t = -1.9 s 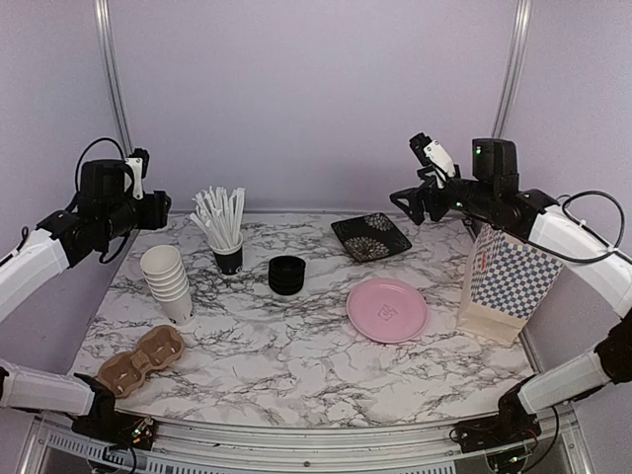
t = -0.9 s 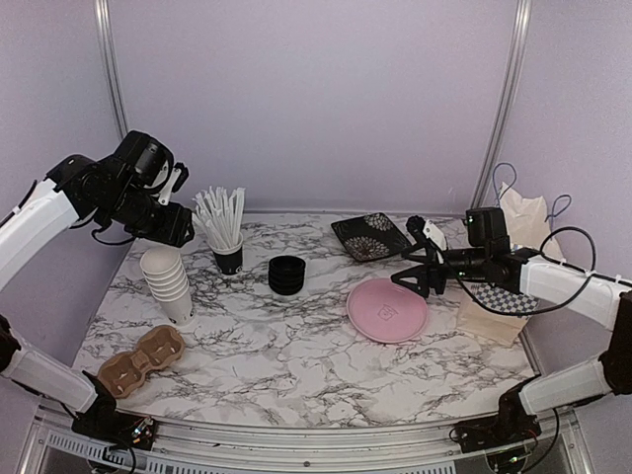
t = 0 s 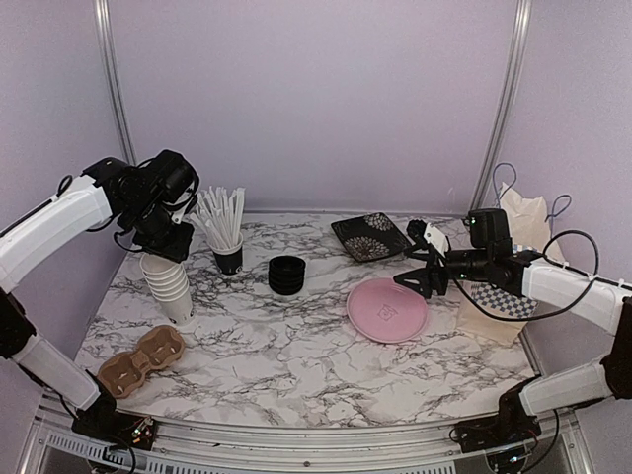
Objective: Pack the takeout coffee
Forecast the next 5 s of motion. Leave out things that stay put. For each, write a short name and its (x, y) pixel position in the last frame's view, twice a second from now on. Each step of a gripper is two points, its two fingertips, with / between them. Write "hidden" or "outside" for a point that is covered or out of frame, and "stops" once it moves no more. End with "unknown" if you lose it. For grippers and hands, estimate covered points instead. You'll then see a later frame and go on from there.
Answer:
white paper cup: (164, 272) (164, 272) (163, 272) (155, 262) (146, 251) (178, 216) (279, 307) (326, 346) (325, 358) stops
stack of white paper cups: (170, 287) (170, 287) (170, 287) (165, 283) (159, 277) stops
robot's left gripper: (170, 251)/(185, 256) (175, 261)/(179, 263) (176, 263)/(177, 263) (167, 252)/(167, 252) (159, 235)/(159, 236) (186, 192)/(187, 192) (299, 310)/(299, 311) (341, 353)/(341, 354) (336, 367)/(337, 369) (336, 297)/(353, 330) (286, 235)/(309, 253)

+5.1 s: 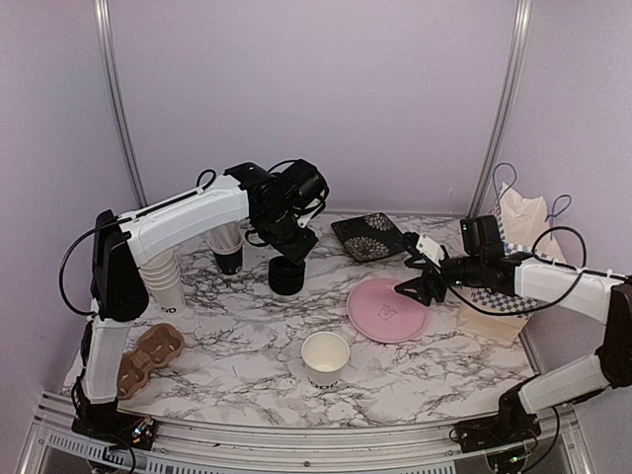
black cup lid: (286, 267) (286, 267) (286, 267) (286, 266) (285, 266) (288, 255) (310, 215) (341, 184) (352, 173) (352, 166) (353, 163)
robot's left gripper: (283, 242)/(304, 257) (287, 259)/(305, 271) (290, 260)/(303, 270) (291, 265)/(301, 272) (293, 267)/(298, 270) (296, 267)/(299, 269) (327, 196)/(330, 198) (351, 186)/(353, 187) (358, 168)/(360, 168) (359, 158)/(360, 157) (361, 155)/(362, 154)
robot's right gripper: (396, 288)/(406, 264) (396, 293)/(405, 269) (396, 296)/(405, 272) (396, 297)/(405, 273) (396, 297)/(405, 273) (396, 297)/(405, 273) (389, 222)/(401, 199) (379, 201)/(379, 189) (377, 200)/(371, 176) (370, 189)/(366, 164) (360, 184)/(355, 160)

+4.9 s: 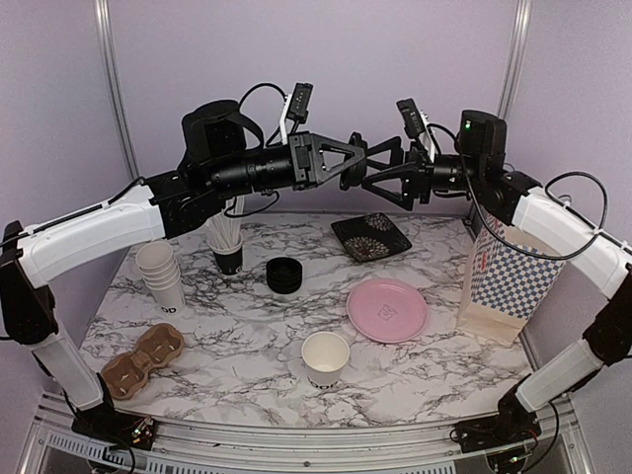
black cup lid: (353, 162) (354, 165) (354, 166) (357, 197) (347, 251) (334, 313) (334, 331) stops
robot's left gripper: (360, 154)/(361, 153) (363, 157)/(364, 156) (363, 160)/(367, 156) (323, 198)/(344, 199) (234, 214)/(263, 226) (213, 202)/(245, 213) (213, 202)/(245, 214) (214, 203)/(246, 215) (216, 204)/(247, 216) stops
robot's right gripper: (362, 183)/(357, 159) (358, 182)/(353, 162) (357, 179)/(352, 161) (356, 213)/(355, 191) (346, 272)/(340, 239) (348, 329)/(335, 297) (347, 346)/(332, 316) stops

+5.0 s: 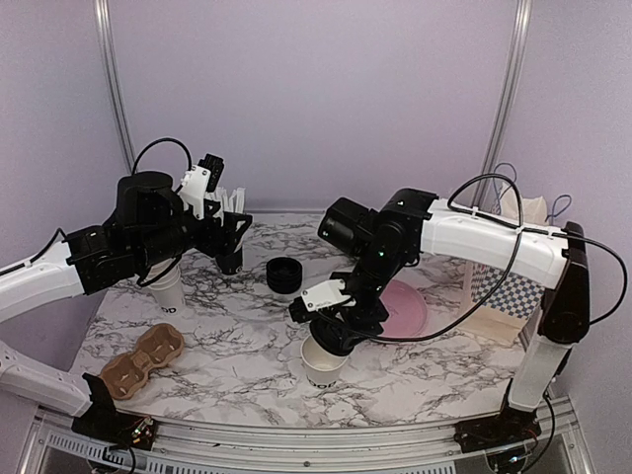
black cup lid: (332, 335) (331, 339) (329, 345) (324, 340) (322, 341) (321, 345) (323, 352) stops
robot's left gripper: (219, 206)/(250, 219) (219, 206)/(250, 219) (219, 206)/(250, 219) (219, 206)/(250, 219) (221, 207)/(252, 221) (222, 208)/(253, 222) (222, 208)/(253, 222) (227, 223)/(254, 231) (260, 329)/(276, 340) (278, 351)/(290, 358) (284, 352)/(295, 358)
robot's right gripper: (344, 349)/(329, 318) (343, 353)/(328, 322) (341, 358)/(326, 327) (336, 352)/(321, 321) (333, 353)/(319, 322) (333, 358)/(318, 326) (332, 365)/(314, 329) (337, 345)/(321, 308) (350, 330)/(347, 306) (343, 328)/(340, 305) (338, 338)/(334, 314)

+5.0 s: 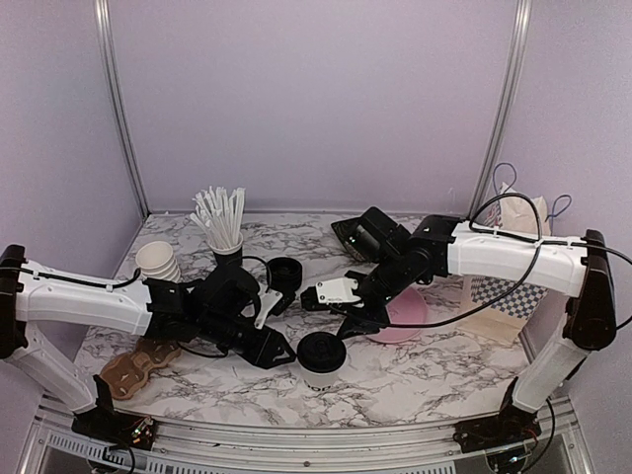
robot's left gripper: (284, 353)/(295, 359) (267, 354)/(285, 364) (290, 332)/(314, 341) (302, 340)/(321, 347) (305, 341)/(322, 346) (306, 343)/(320, 348) (302, 339)/(319, 343) (288, 315)/(311, 321) (279, 341)/(294, 340) (288, 345)/(300, 344) (291, 346)/(301, 345)
robot's right gripper: (338, 338)/(333, 314) (343, 335)/(339, 310) (363, 368)/(362, 345) (349, 368)/(347, 352) (347, 356)/(345, 347) (345, 356)/(345, 351) (342, 340)/(343, 336) (346, 323)/(347, 314) (348, 338)/(349, 332) (347, 344)/(347, 339) (345, 349)/(347, 346)

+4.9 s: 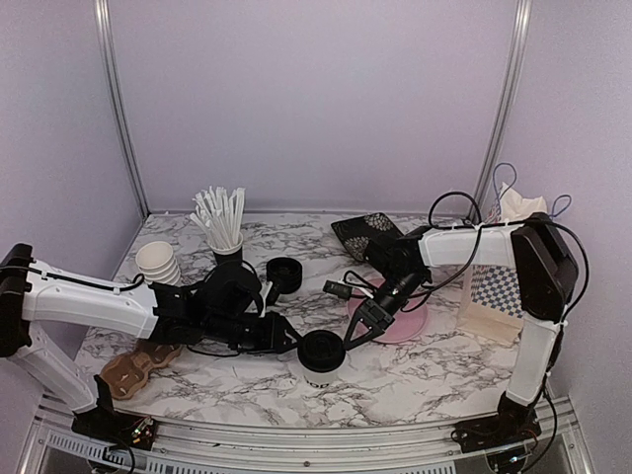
black cup lid: (321, 351) (320, 347) (322, 344) (322, 344) (322, 344) (324, 345) (332, 347) stops
robot's left gripper: (291, 346)/(302, 344) (291, 336)/(304, 336) (299, 307)/(320, 311) (270, 338)/(291, 335) (286, 353)/(304, 349) (289, 358)/(306, 355) (275, 359)/(294, 359) (279, 305)/(307, 313) (309, 308)/(334, 340) (328, 326)/(350, 359) (329, 332)/(347, 360)
robot's right gripper: (345, 349)/(347, 346) (345, 347)/(346, 345) (349, 345)/(348, 339) (350, 329)/(352, 324) (345, 328)/(346, 323) (340, 329)/(342, 326) (347, 348)/(350, 343) (355, 320)/(359, 312) (377, 294)/(375, 265) (377, 310)/(376, 281) (376, 308)/(376, 279)

